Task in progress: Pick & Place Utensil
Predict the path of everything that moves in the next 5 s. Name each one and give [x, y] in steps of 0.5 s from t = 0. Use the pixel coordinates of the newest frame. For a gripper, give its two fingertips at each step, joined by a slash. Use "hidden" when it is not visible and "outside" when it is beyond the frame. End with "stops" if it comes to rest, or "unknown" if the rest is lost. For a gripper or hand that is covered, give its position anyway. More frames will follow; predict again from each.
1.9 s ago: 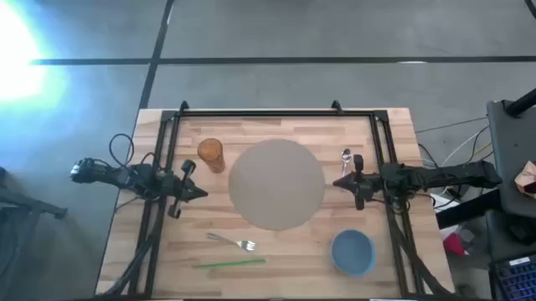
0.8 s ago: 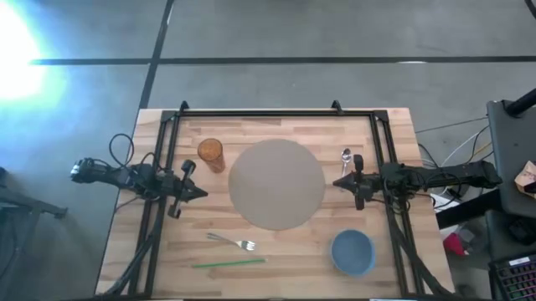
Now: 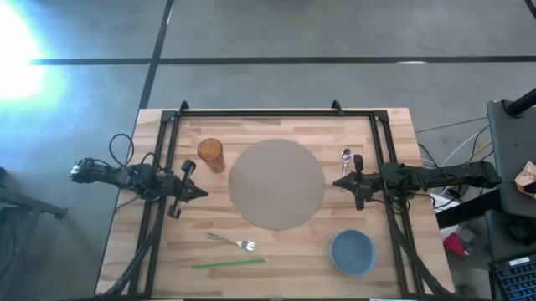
robot's left gripper: [208, 196]/[208, 197] [208, 196]/[208, 197] [208, 196]/[208, 197] [208, 196]/[208, 197] [208, 196]/[208, 197] [208, 196]/[208, 197] [208, 196]/[208, 197] [208, 196]/[208, 197] [208, 194]/[208, 194] [207, 183]/[207, 184] [200, 148]/[204, 157]

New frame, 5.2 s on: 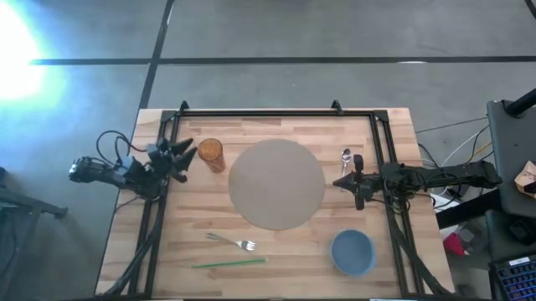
robot's left gripper: [195, 141]/[200, 149] [190, 130]/[198, 136] [190, 124]/[199, 129] [192, 130]/[201, 134] [196, 131]/[206, 135] [201, 135]/[209, 141] [201, 135]/[209, 141] [201, 137]/[209, 144] [202, 138]/[209, 145] [203, 142]/[208, 147] [205, 145]/[205, 145]

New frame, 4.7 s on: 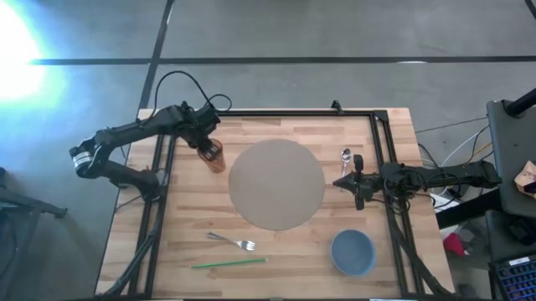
amber cup: [212, 156] [213, 156] [224, 143] [235, 131] [239, 139] [242, 151] [242, 158] stops
robot's left gripper: [203, 144]/[206, 147] [205, 145]/[205, 145] [213, 126]/[214, 126] [225, 114]/[226, 115] [231, 129]/[231, 129] [237, 138]/[237, 138] [236, 146]/[236, 146] [236, 144]/[236, 144] [236, 145]/[237, 146] stops

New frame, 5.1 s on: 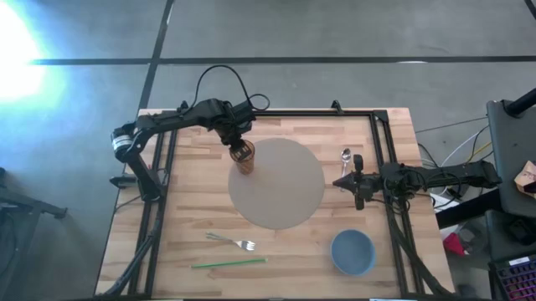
robot's left gripper: [234, 143]/[238, 149] [236, 135]/[240, 141] [232, 126]/[236, 132] [238, 130]/[241, 138] [255, 167]/[254, 177] [258, 194]/[256, 204] [255, 206]/[252, 216] stops
robot's right gripper: [333, 184]/[333, 184] [333, 184]/[333, 184] [333, 184]/[333, 184] [333, 184]/[333, 184] [333, 184]/[333, 184] [333, 184]/[333, 184] [345, 170]/[345, 170] [371, 157]/[371, 157] [360, 152]/[359, 149] [356, 158]/[355, 150] [347, 189]/[347, 181]

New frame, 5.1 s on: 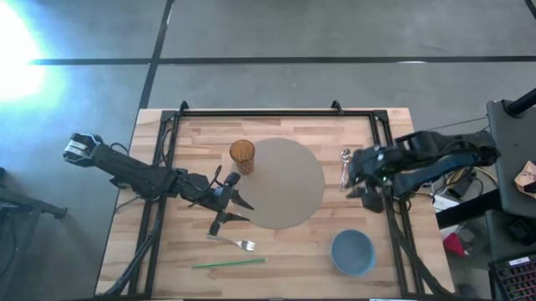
blue bowl: [353, 253] [353, 253] [353, 253] [353, 253] [353, 253] [353, 253] [345, 249] [318, 226] [297, 192] [290, 165] [286, 173]
robot's right gripper: [347, 198]/[346, 190] [341, 221]/[340, 213] [339, 233]/[338, 224] [339, 238]/[337, 228] [344, 237]/[342, 228] [348, 234]/[347, 232] [342, 231]/[342, 230] [320, 208]/[320, 208] [308, 178]/[308, 178] [306, 159]/[307, 159] [301, 172]/[301, 172]

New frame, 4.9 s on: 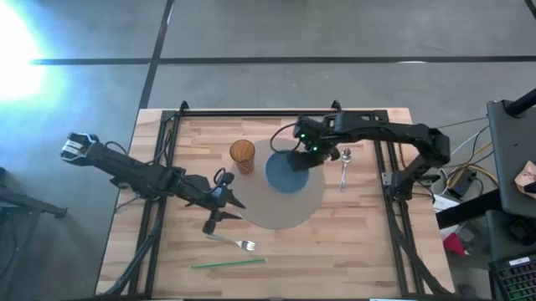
blue bowl: [286, 171] [285, 180] [282, 181] [280, 186] [281, 193] stops
robot's right gripper: [302, 169]/[302, 169] [300, 176]/[300, 176] [291, 177]/[291, 177] [293, 176]/[293, 176] [293, 182]/[293, 182] [293, 182]/[293, 182] [293, 183]/[293, 183] [293, 182]/[293, 182] [291, 184]/[294, 180] [286, 181]/[290, 174] [295, 172]/[297, 163]

